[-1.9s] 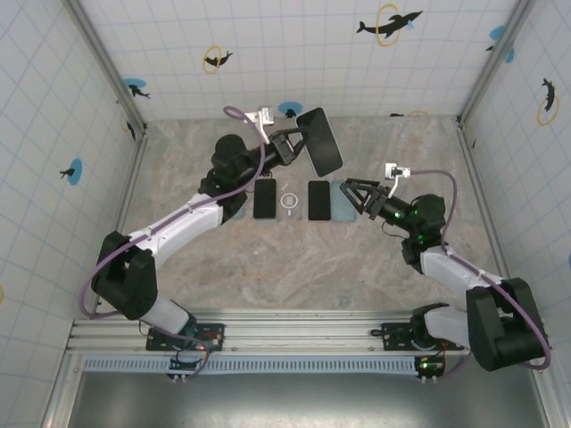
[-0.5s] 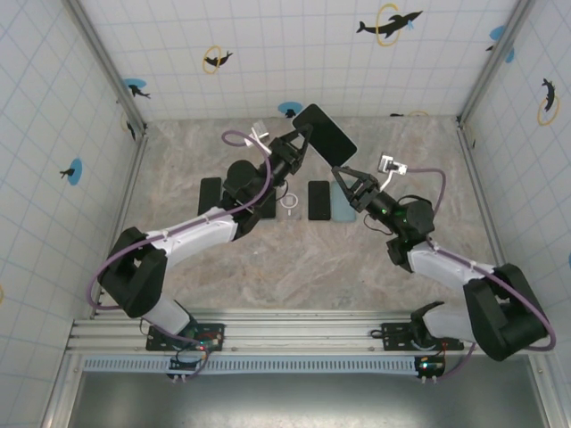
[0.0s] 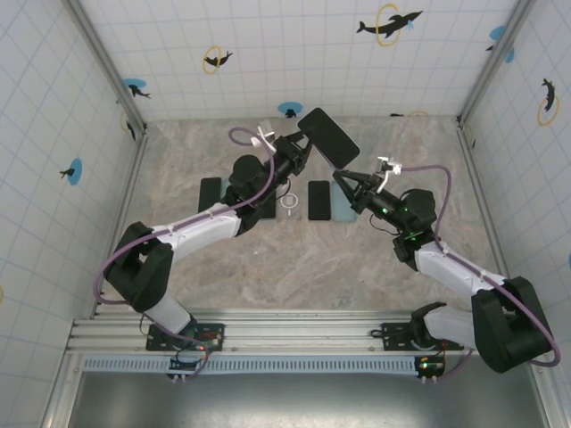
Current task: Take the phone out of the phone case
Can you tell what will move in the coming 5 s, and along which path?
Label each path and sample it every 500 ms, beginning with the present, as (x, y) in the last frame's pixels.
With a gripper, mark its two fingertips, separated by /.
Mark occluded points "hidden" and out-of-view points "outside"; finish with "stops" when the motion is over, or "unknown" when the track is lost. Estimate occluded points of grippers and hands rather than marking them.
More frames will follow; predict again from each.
black phone with purple edge: (329, 138) (321, 142) (320, 151) (320, 162) (319, 170) (318, 167) (319, 170) (321, 172) (317, 161) (319, 156) (320, 155)
light blue phone case: (329, 139) (321, 143) (320, 152) (320, 163) (319, 170) (318, 167) (319, 170) (321, 172) (317, 161) (319, 156) (320, 155)
robot's left gripper: (317, 131)/(317, 129) (313, 131)/(314, 130) (318, 148)/(318, 149) (317, 156)/(318, 157) (316, 156)/(317, 157) (315, 153)/(315, 154) (315, 153)/(315, 154) (322, 162)/(322, 163) (310, 144)/(311, 144) (312, 140)/(313, 140) (312, 140)/(312, 139)
robot's right gripper: (335, 172)/(336, 171) (345, 178)/(351, 173) (336, 196)/(337, 188) (328, 199)/(328, 194) (328, 202)/(328, 199) (326, 198)/(326, 196) (325, 198)/(325, 195) (328, 182)/(329, 181) (344, 181)/(348, 174) (342, 177)/(344, 172) (345, 173)/(346, 169)

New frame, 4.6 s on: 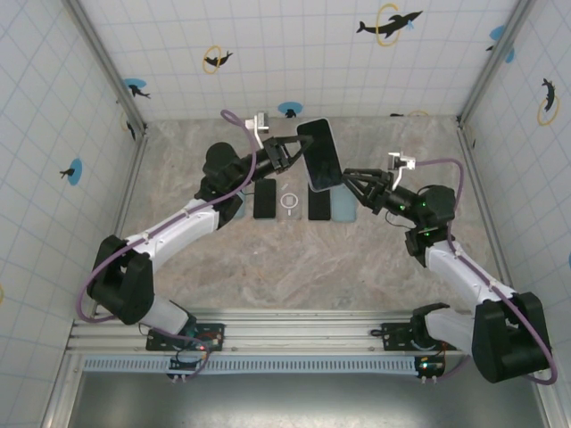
black phone with purple edge: (320, 155) (320, 155) (320, 155) (323, 156) (327, 159) (330, 162) (337, 162) (346, 162) (350, 161) (347, 162) (345, 163)
light blue phone case: (320, 155) (320, 155) (320, 155) (323, 156) (327, 160) (330, 163) (337, 163) (346, 163) (350, 162) (347, 162) (345, 164)
robot's left gripper: (312, 140)/(312, 139) (312, 140)/(312, 140) (312, 141)/(312, 140) (316, 141)/(316, 141) (318, 145)/(318, 144) (320, 151)/(320, 149) (321, 157)/(321, 148) (320, 181)/(321, 166) (344, 194)/(344, 178) (349, 189)/(348, 174) (345, 188)/(344, 175)

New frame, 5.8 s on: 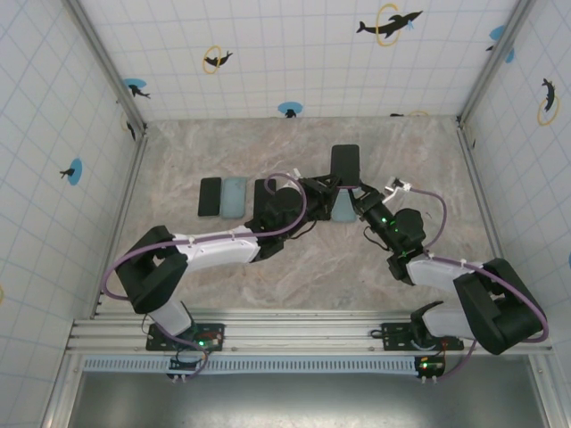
black phone with purple edge: (345, 166) (345, 164) (344, 162) (351, 177) (371, 185) (379, 191) (381, 194) (381, 195) (382, 198) stops
light blue phone case: (345, 167) (354, 168) (373, 171) (405, 164) (410, 169) (410, 171) (410, 173) (410, 173) (410, 175) (409, 176) (409, 180)
robot's left gripper: (340, 180)/(340, 174) (342, 179)/(342, 177) (339, 176)/(339, 174) (347, 188)/(347, 186) (368, 196)/(369, 194) (376, 203)/(377, 201) (378, 204)/(379, 202) (383, 206)/(384, 203) (382, 216)/(384, 208) (381, 221)/(384, 209) (380, 224)/(384, 209)
robot's right gripper: (347, 179)/(347, 179) (350, 182)/(350, 182) (374, 183)/(375, 184) (406, 175)/(406, 176) (410, 179)/(411, 180) (411, 183)/(412, 184) stops

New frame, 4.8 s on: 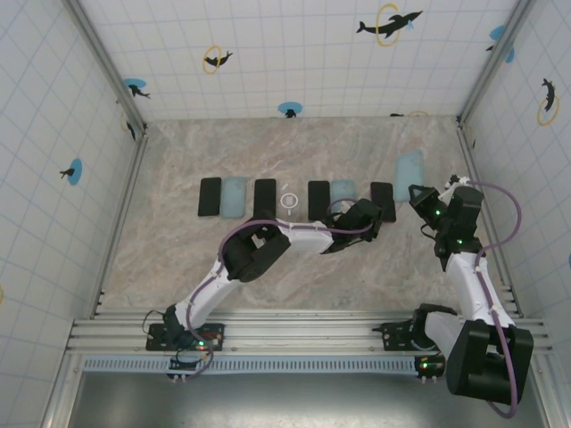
light blue phone case: (409, 177) (410, 184) (411, 192) (411, 199) (407, 201) (410, 200) (411, 200) (410, 203) stops
robot's left gripper: (380, 223)/(384, 208) (377, 228)/(382, 213) (377, 224)/(384, 206) (372, 208)/(382, 189) (372, 205)/(382, 185) stops
robot's right gripper: (410, 186)/(411, 187) (411, 187)/(411, 189) (418, 192)/(419, 193) (410, 209)/(411, 210) (411, 206)/(411, 207) (411, 206)/(413, 208) (412, 206)/(416, 210) (415, 208)/(421, 211) (418, 207)/(421, 208) stops

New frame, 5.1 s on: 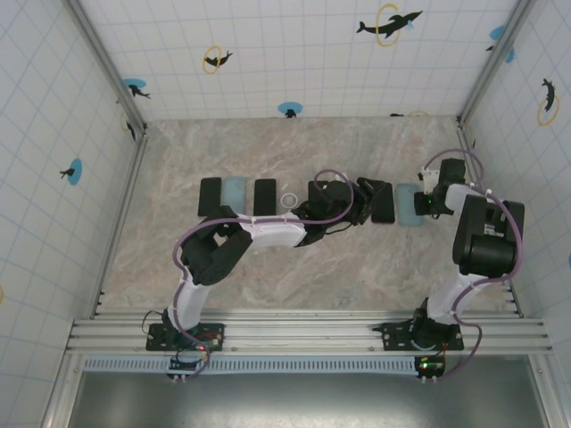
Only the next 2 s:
robot's left gripper: (376, 204)/(384, 185) (376, 204)/(385, 184) (344, 194)/(361, 180) (277, 184)/(303, 185) (200, 212)/(229, 209)
robot's right gripper: (418, 205)/(420, 205) (415, 204)/(420, 204) (410, 194)/(421, 193) (384, 192)/(409, 192) (392, 222)/(423, 225)

